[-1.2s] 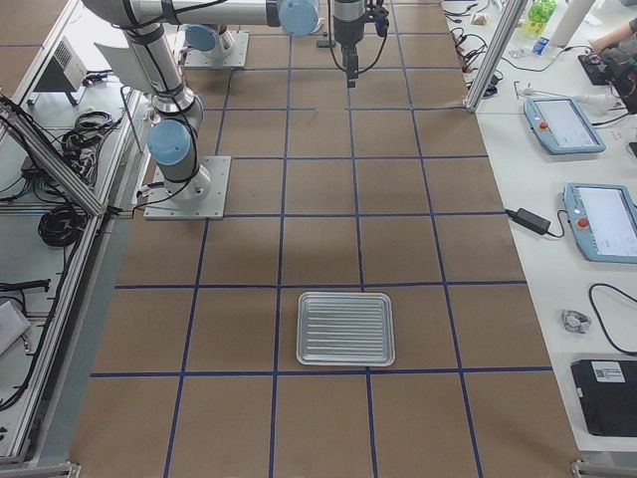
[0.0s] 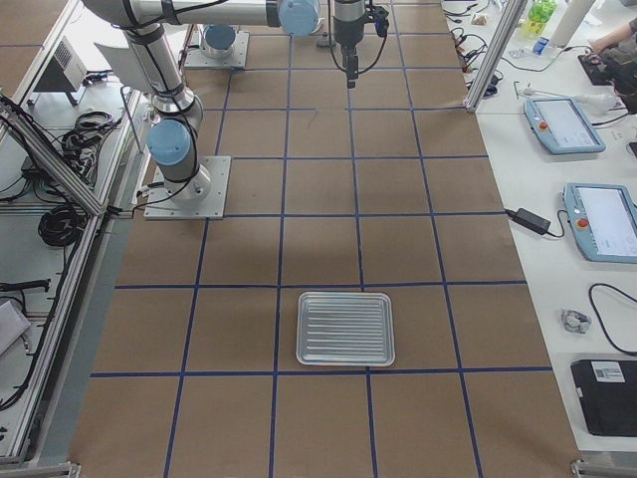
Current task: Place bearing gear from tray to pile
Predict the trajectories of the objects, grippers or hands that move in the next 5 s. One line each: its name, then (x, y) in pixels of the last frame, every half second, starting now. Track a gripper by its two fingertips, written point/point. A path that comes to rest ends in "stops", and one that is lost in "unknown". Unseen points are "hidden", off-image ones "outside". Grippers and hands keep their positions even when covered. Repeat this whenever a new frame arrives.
robot's left gripper: (336, 21)/(335, 25) (328, 25)/(328, 28) (324, 30)/(323, 33) (325, 30)/(325, 33) (326, 28)/(325, 34) (328, 21)/(326, 32) (337, 11)/(335, 23) outside/(351, 6) outside outside outside

